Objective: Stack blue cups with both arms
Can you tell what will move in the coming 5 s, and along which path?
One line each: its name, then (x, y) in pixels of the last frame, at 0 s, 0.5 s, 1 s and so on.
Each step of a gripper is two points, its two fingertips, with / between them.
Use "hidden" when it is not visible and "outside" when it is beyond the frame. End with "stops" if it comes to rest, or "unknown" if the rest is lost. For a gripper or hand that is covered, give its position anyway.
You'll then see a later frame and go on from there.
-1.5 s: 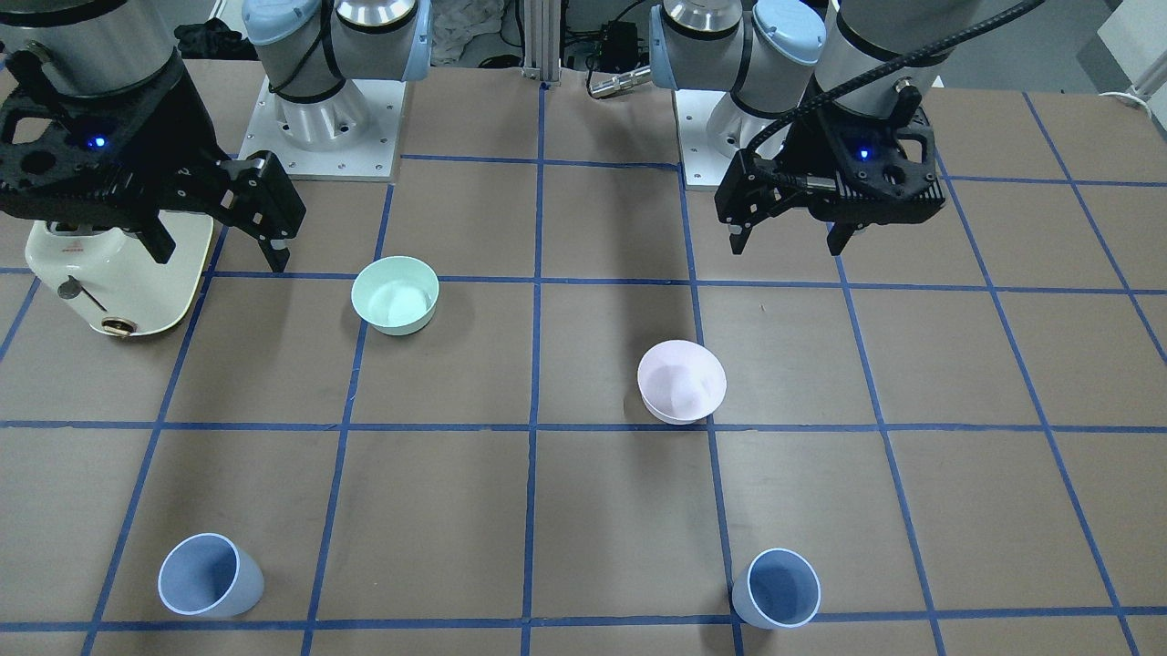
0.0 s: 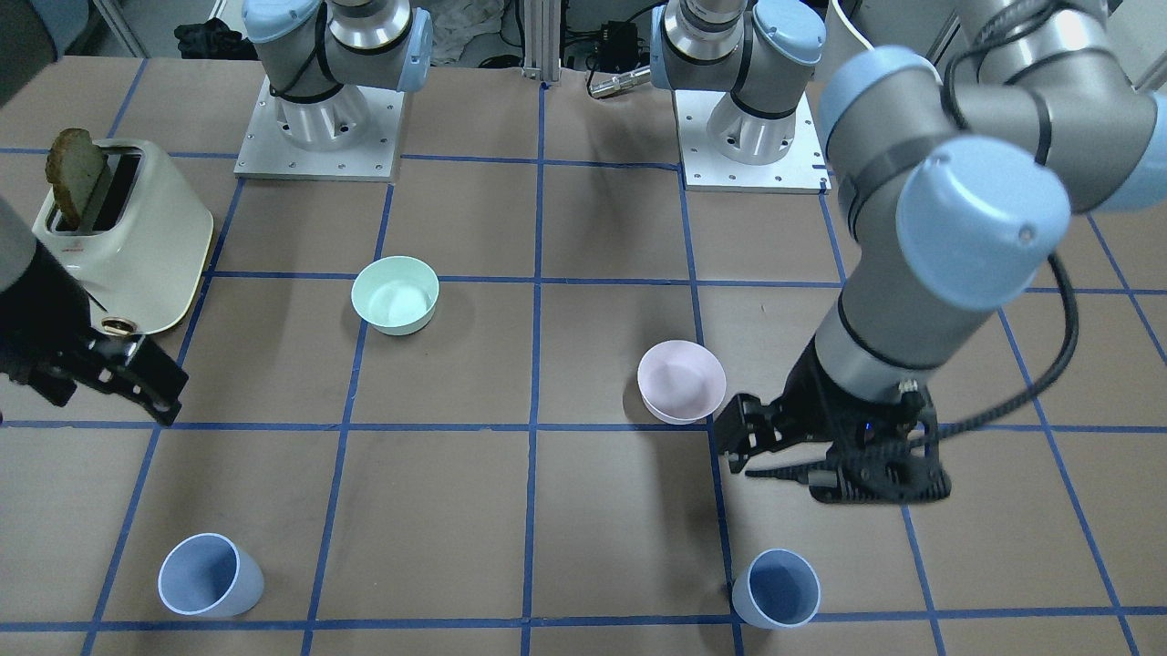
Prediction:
blue cup: (210, 576) (210, 576) (210, 576) (210, 576) (210, 576) (213, 564) (217, 550) (223, 534) (271, 482) (319, 430) (391, 371)
blue cup: (777, 589) (777, 589) (777, 589) (722, 568) (610, 525) (576, 456) (557, 382) (539, 310) (531, 308) (522, 305) (518, 304)
robot's left gripper: (824, 464)/(734, 464) (798, 562)/(716, 556) (773, 586)/(709, 580) (723, 587)/(719, 587) (587, 537)/(583, 537) (504, 406)/(500, 405) (503, 325)/(500, 325) (516, 312)/(507, 313) (540, 310)/(481, 317) (590, 307)/(518, 317) (719, 303)/(634, 300)
robot's right gripper: (172, 419)/(74, 401) (149, 530)/(66, 508) (170, 560)/(92, 538) (189, 567)/(114, 547) (198, 568)/(142, 553) (174, 561)/(168, 560) (160, 541)/(156, 540) (189, 528)/(184, 527) (216, 494)/(212, 493) (259, 427)/(255, 426) (351, 363)/(347, 362)

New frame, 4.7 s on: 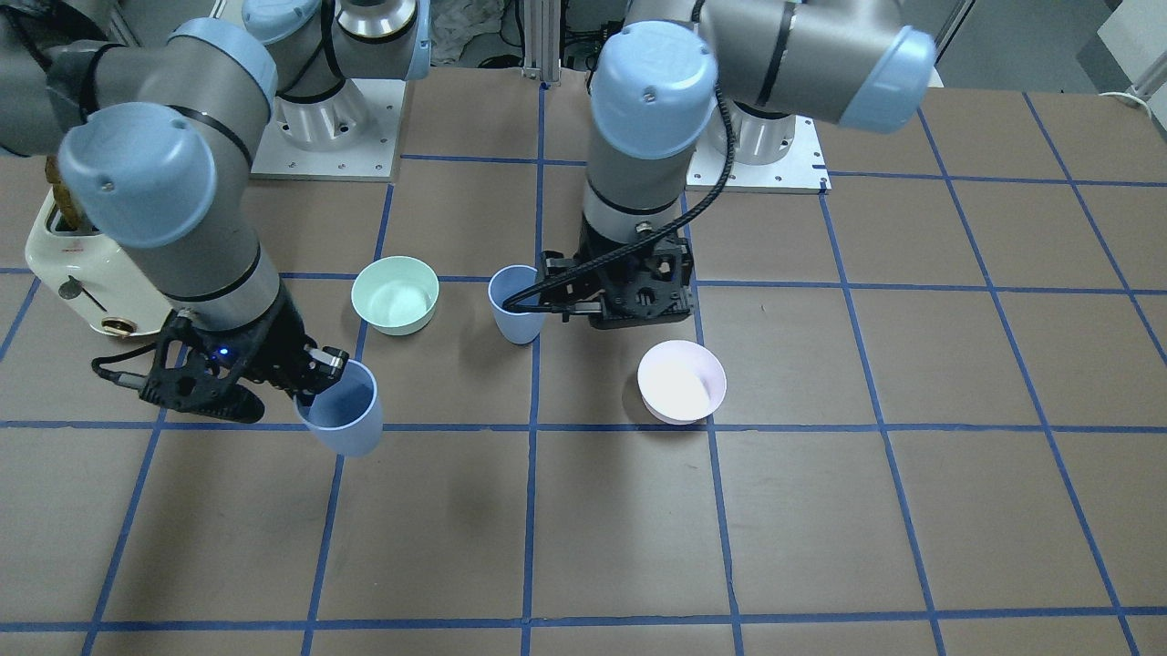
blue cup: (341, 406) (434, 339) (477, 284) (499, 260) (504, 265) (509, 270) (513, 277) stops
robot's left gripper: (645, 307)/(567, 315) (755, 292)/(667, 282) (777, 269)/(687, 259) (779, 256)/(690, 246) stops
robot's right gripper: (307, 397)/(304, 396) (399, 328)/(395, 327) (464, 256)/(460, 255) (466, 238)/(463, 237) (474, 242)/(471, 241) (482, 253)/(479, 252) (490, 258)/(477, 255) (512, 263)/(451, 251) (449, 266)/(363, 259) (354, 258)/(256, 249) (353, 265)/(254, 265)

